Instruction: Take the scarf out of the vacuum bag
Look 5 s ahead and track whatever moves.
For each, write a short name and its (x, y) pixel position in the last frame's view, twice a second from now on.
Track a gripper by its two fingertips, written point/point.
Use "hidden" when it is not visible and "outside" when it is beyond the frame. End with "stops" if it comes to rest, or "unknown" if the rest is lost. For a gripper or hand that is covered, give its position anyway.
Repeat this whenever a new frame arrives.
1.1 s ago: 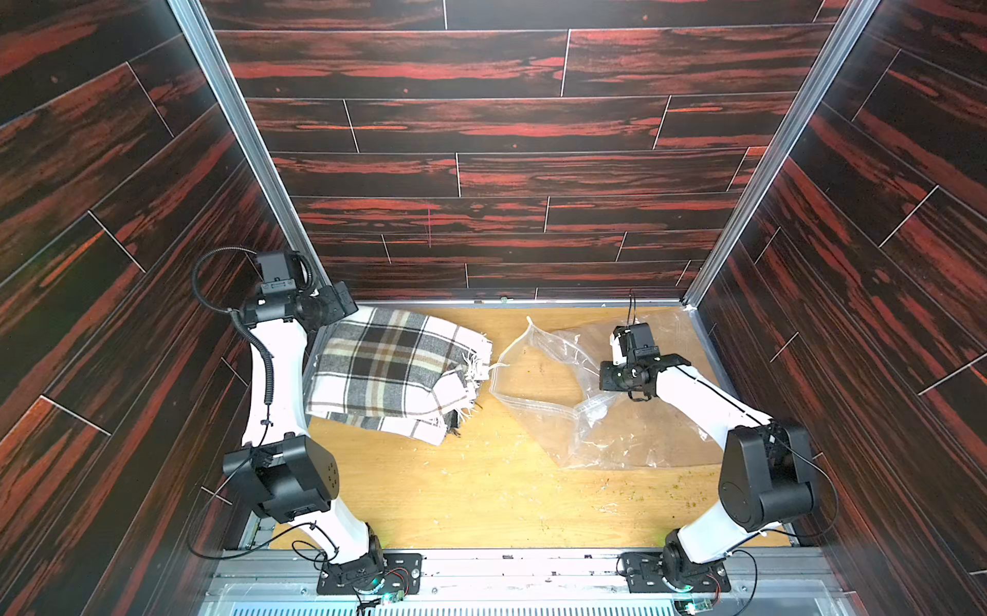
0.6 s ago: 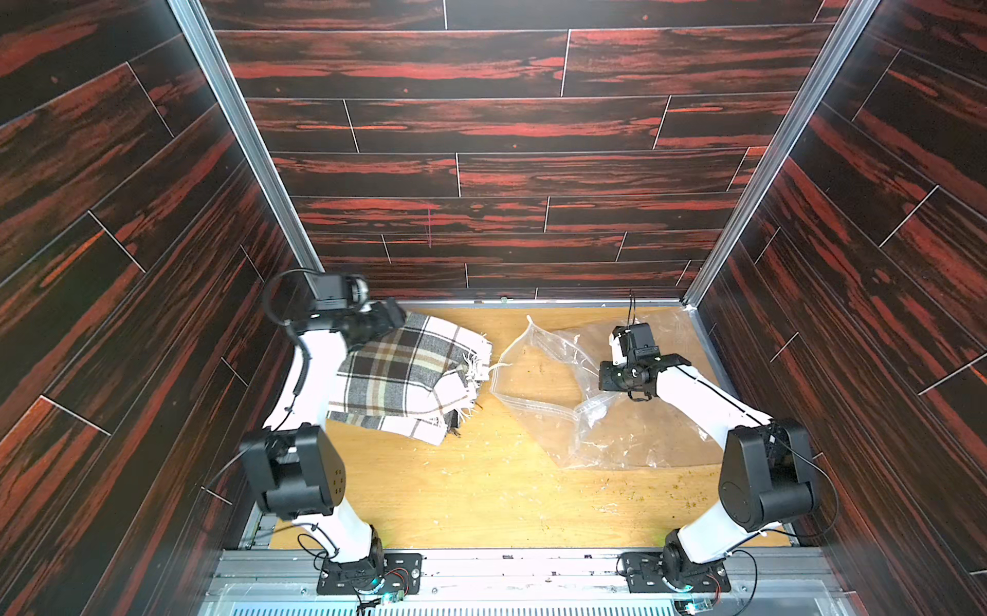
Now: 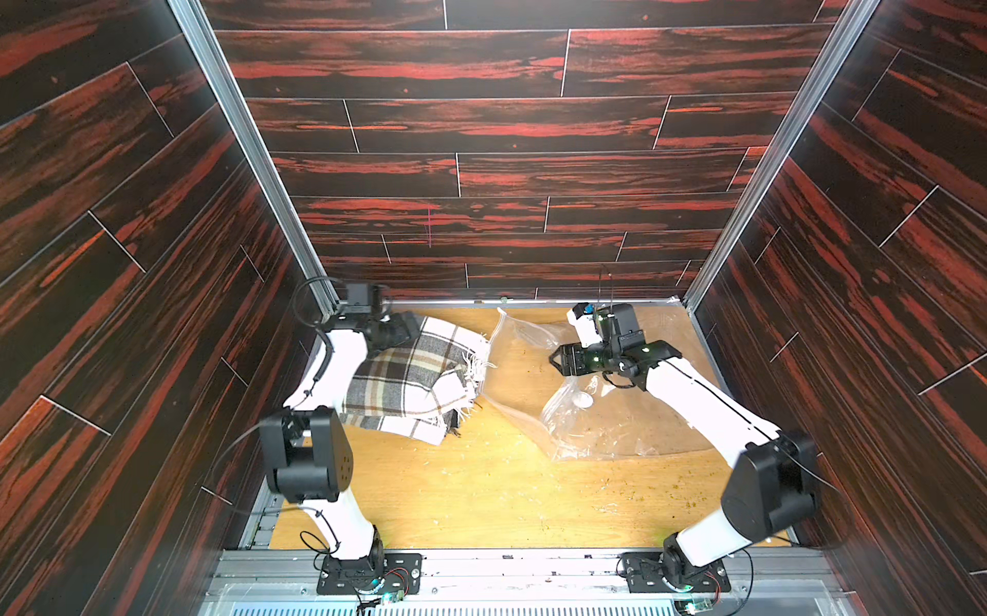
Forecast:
robot's left gripper: (387, 344)/(419, 329) (468, 328)/(501, 320) (541, 327)/(574, 321) (540, 357)/(569, 357) (553, 356)/(553, 356) (513, 400)/(513, 400) (494, 399)/(495, 399) (534, 372)/(535, 372) (545, 379)/(546, 379) (526, 390)/(527, 390) (493, 395)/(510, 396)
robot's right gripper: (551, 359)/(574, 355) (598, 330)/(627, 336) (642, 350)/(660, 377) (639, 356)/(655, 383) (640, 358)/(655, 385) (649, 365)/(663, 393) (655, 365)/(669, 393) (631, 347)/(648, 371) stops

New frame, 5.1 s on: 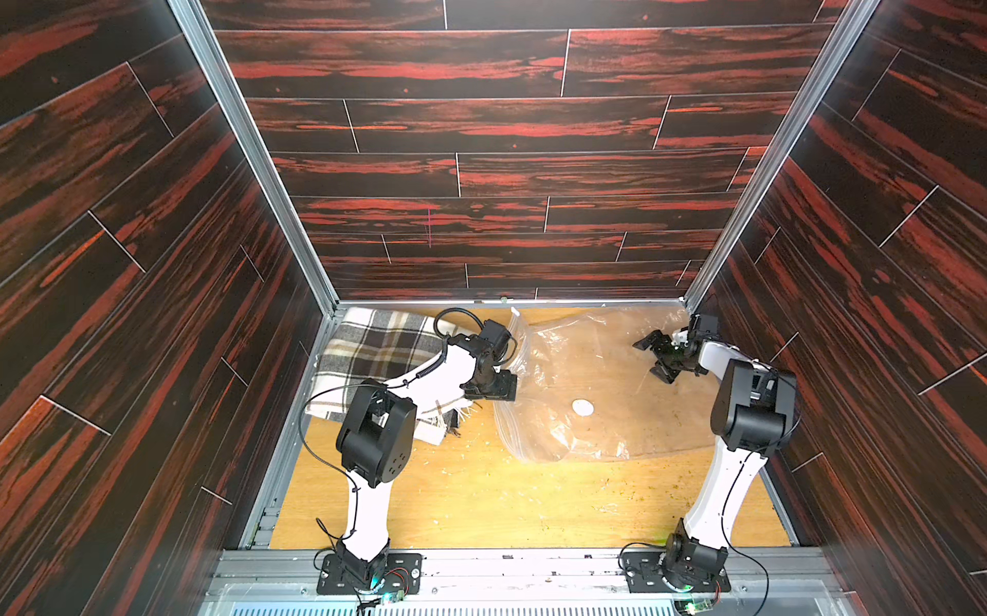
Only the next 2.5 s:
robot's left gripper: (485, 397)/(513, 398) (415, 336)/(459, 332) (330, 419)/(370, 402) (336, 406)/(372, 389) (348, 390)/(384, 377) (348, 389)/(385, 377)
robot's right gripper: (635, 346)/(651, 370) (647, 333)/(668, 356) (662, 333)/(697, 342) (648, 400)/(685, 409) (643, 376)/(679, 381) (638, 376)/(675, 381)

